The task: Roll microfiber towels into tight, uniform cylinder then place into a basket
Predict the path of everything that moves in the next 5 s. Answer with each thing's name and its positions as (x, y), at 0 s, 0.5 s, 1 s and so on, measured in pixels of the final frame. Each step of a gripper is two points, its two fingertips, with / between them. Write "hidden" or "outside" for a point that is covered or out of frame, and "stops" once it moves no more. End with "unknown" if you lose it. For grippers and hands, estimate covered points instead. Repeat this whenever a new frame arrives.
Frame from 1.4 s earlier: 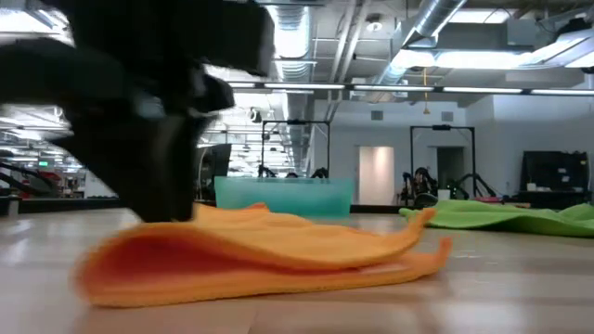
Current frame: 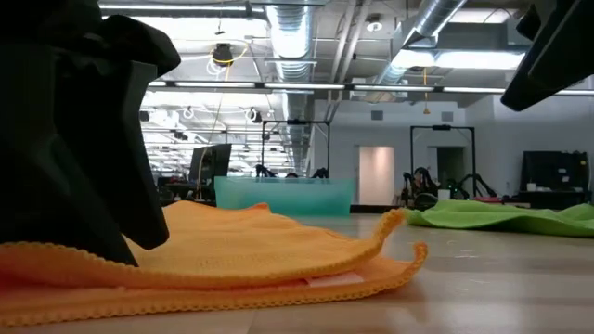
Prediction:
orange microfiber towel: (200, 260) (194, 262) (188, 264) (186, 265) (186, 265) (181, 260) (240, 188) (284, 130) (262, 136) (231, 168) (228, 194)
robot's left gripper: (152, 245)/(121, 282) (84, 134)/(8, 156) outside outside outside outside outside outside outside outside (158, 92)/(158, 92)
robot's right gripper: (549, 66)/(513, 95) outside/(478, 43) outside (360, 215)/(320, 194) (394, 283)/(345, 250) (368, 279)/(348, 264) (440, 242)/(435, 241) outside outside (346, 38)/(346, 38) (324, 82)/(324, 82)

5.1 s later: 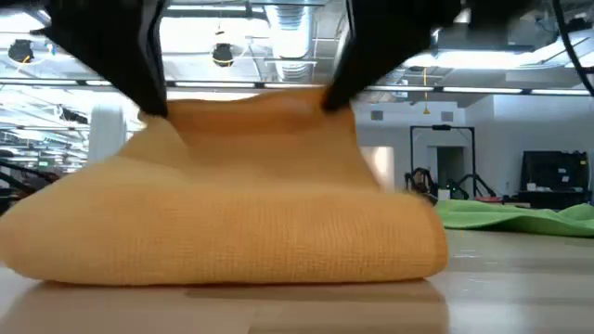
orange microfiber towel: (227, 199) (235, 206) (243, 213) (245, 221) (244, 229) (244, 233) (244, 233) (243, 233) (242, 233) (237, 232) (234, 232)
robot's left gripper: (159, 109)/(159, 109) (168, 150)/(168, 150) (163, 161)/(163, 161) (177, 150)/(172, 165) (158, 146)/(147, 168) (92, 103)/(61, 120) (132, 53)/(94, 57) (145, 180)/(108, 217) (125, 227)/(88, 271) (109, 226)/(68, 270) (105, 233)/(63, 278)
robot's right gripper: (323, 99)/(323, 98) (318, 154)/(319, 153) (314, 164)/(316, 160) (316, 175)/(321, 165) (373, 175)/(368, 158) (489, 156)/(455, 134) (536, 126)/(511, 100) (515, 192)/(492, 166) (414, 219)/(394, 196) (364, 189)/(349, 170) (351, 229)/(330, 207)

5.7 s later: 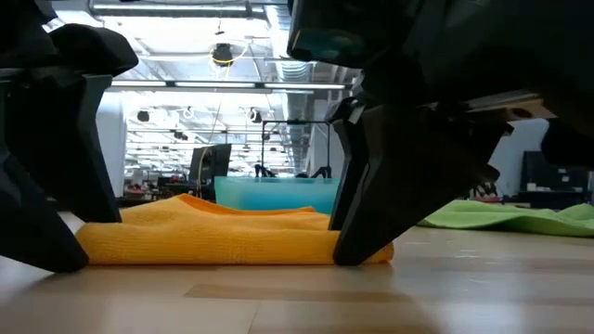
orange microfiber towel: (234, 235) (243, 242) (265, 232) (331, 235) (374, 242) (401, 252) (414, 243) (407, 219) (404, 219) (400, 230) (390, 245)
robot's left gripper: (105, 238)/(68, 278) (69, 259)/(66, 262) outside (52, 181)/(51, 181) (200, 211)/(200, 212) (254, 233)/(254, 233) (245, 255)/(245, 255) (244, 258)/(244, 258) stops
robot's right gripper: (352, 293)/(340, 274) (363, 277)/(358, 272) (456, 262)/(451, 260) (508, 224)/(498, 225) (507, 234)/(495, 234) (534, 255)/(514, 253) outside/(583, 293) outside outside/(453, 96) (461, 218)/(421, 190) (508, 324)/(453, 274)

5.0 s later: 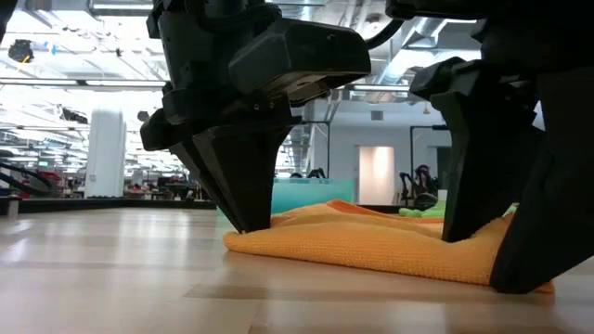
orange microfiber towel: (390, 245) (388, 243) (382, 243) (377, 239) (376, 238) (381, 240) (386, 242) (405, 254) (424, 259) (439, 251) (455, 243)
robot's left gripper: (240, 261)/(241, 261) (233, 254)/(244, 263) (209, 246)/(215, 264) (171, 185)/(150, 205) (273, 148)/(251, 172) (277, 185)/(253, 212) (264, 231)/(246, 262) (251, 275)/(246, 282) (123, 268)/(121, 268) (253, 194)/(255, 192) (256, 253)/(258, 252)
robot's right gripper: (508, 324)/(453, 274) (477, 300)/(472, 295) (510, 313)/(503, 307) (523, 319)/(515, 312) (525, 321)/(513, 311) (524, 321)/(511, 310) (525, 321)/(515, 312) (579, 332)/(565, 322) outside outside outside

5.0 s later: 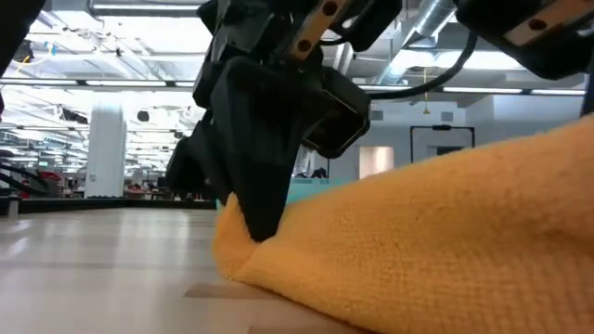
orange microfiber towel: (455, 243) (449, 257) (445, 264) (447, 248) (450, 227) (450, 227) (450, 227) (450, 236) (447, 251) (445, 260) (446, 261)
robot's left gripper: (256, 253)/(258, 252) (260, 267)/(262, 266) (250, 272)/(253, 271) (250, 272)/(253, 271) (249, 273)/(251, 272) (250, 273)/(253, 272) (251, 274)/(253, 273) (250, 275)/(253, 273) (249, 275)/(252, 274) (244, 280)/(247, 279) (263, 286)/(265, 285)
robot's right gripper: outside outside outside outside outside outside outside outside/(574, 103) outside/(577, 202) outside/(585, 288) outside

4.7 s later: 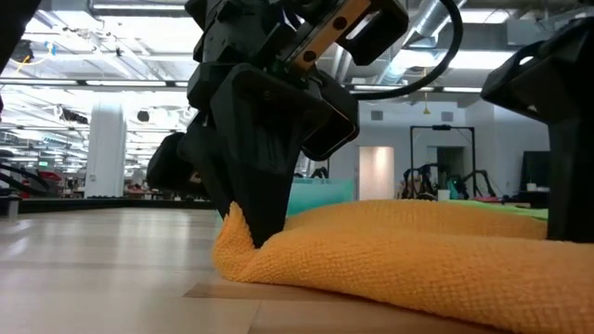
orange microfiber towel: (445, 262) (448, 258) (456, 251) (458, 246) (455, 246) (455, 246) (466, 251) (484, 256) (489, 259) (476, 258) (463, 256)
robot's left gripper: (250, 281)/(253, 280) (278, 288)/(279, 287) (312, 283)/(314, 282) (288, 291)/(306, 282) (236, 233)/(217, 231) (278, 156)/(220, 192) (350, 233)/(330, 276) (361, 287)/(354, 319) outside (128, 310)/(137, 290) (325, 237)/(335, 232)
robot's right gripper: outside outside outside outside outside outside outside outside outside/(505, 284) outside outside

